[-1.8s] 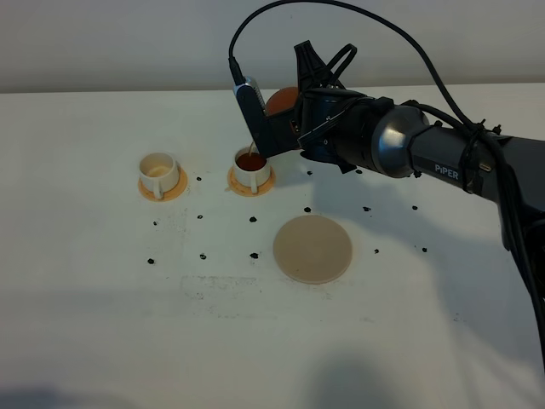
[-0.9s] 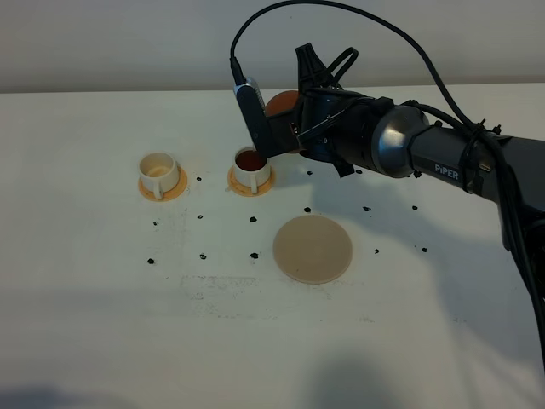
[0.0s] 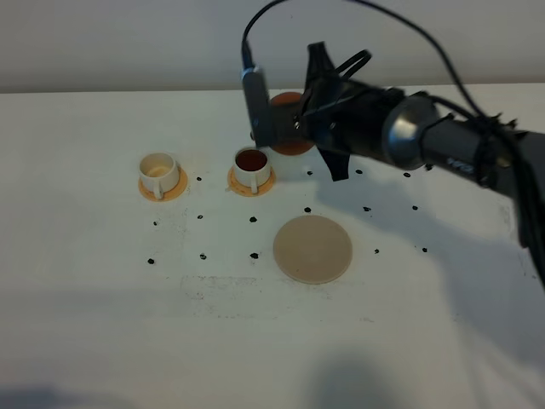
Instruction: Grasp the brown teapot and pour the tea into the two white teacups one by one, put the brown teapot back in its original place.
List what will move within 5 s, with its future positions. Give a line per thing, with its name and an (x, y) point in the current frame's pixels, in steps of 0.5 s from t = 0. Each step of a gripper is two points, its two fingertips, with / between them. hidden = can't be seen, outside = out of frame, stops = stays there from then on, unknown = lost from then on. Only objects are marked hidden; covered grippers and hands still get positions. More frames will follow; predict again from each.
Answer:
brown teapot: (293, 124) (311, 125) (322, 125) (313, 122) (304, 119) (279, 122) (234, 132) (200, 135) (191, 121) (184, 122) (180, 117)
black robot gripper: (327, 135)/(326, 125) (341, 143)/(344, 134) (349, 148)/(355, 139) (339, 145)/(345, 136) (330, 142)/(336, 134) (305, 145)/(310, 136) (261, 155)/(266, 146) (229, 155)/(234, 146) (223, 138)/(226, 128) (216, 139)/(219, 129) (214, 131)/(216, 121)

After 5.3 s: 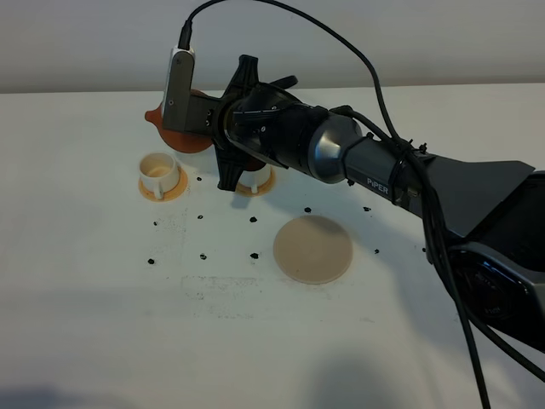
black robot gripper: (220, 135)/(221, 124) (217, 127)/(218, 117) (219, 136)/(219, 125) (215, 138)/(214, 127) (219, 131)/(217, 121) (221, 127)/(218, 117) (220, 127)/(217, 117) (219, 127)/(216, 118) stops

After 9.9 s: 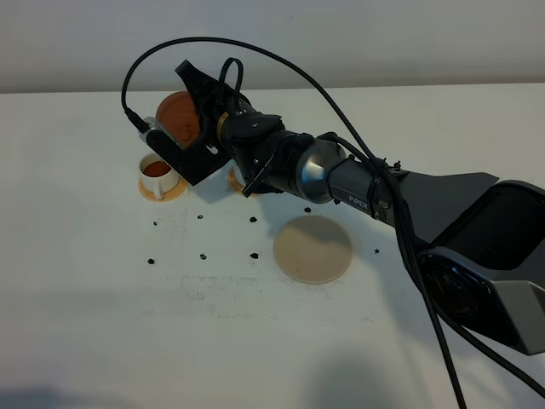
brown teapot: (183, 123) (181, 122) (179, 122) (177, 122) (176, 122) (176, 121) (175, 120) (174, 119) (172, 118) (171, 116) (168, 55)
black robot gripper: (211, 123)/(205, 114) (209, 122)/(203, 113) (207, 121)/(201, 113) (205, 121)/(199, 113) (204, 120)/(198, 112) (202, 119)/(196, 111) (201, 118)/(194, 110) (200, 117)/(194, 109) (200, 117)/(194, 109) (203, 119)/(198, 111) (204, 74)/(206, 63)

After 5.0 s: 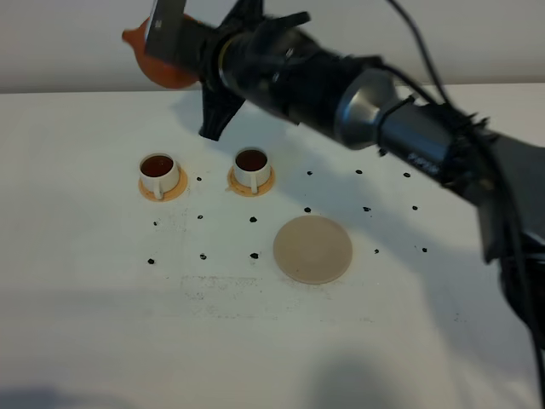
brown teapot: (168, 55) (184, 126) (198, 181) (206, 205) (239, 190) (279, 194) (304, 227) (310, 235) stops
black robot gripper: (204, 74)/(206, 63) (212, 154)/(218, 145) (223, 208)/(230, 201) (229, 233)/(237, 225) (262, 219)/(270, 211) (300, 226)/(309, 218) (321, 260)/(330, 253) (326, 268)/(334, 262) (323, 274)/(343, 261) (380, 267)/(404, 251) (448, 260)/(474, 240)

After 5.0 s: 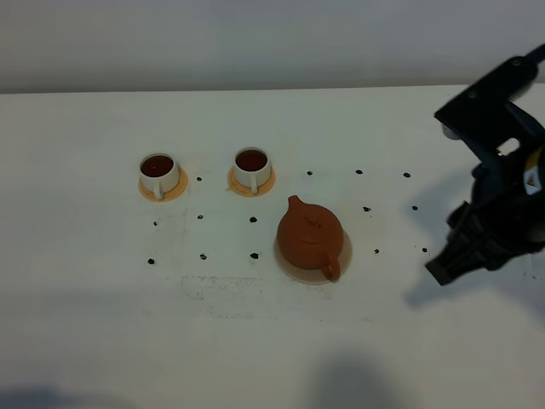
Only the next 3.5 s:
black robot gripper: (443, 259)/(469, 239) (505, 270)/(534, 250) outside outside outside outside outside outside

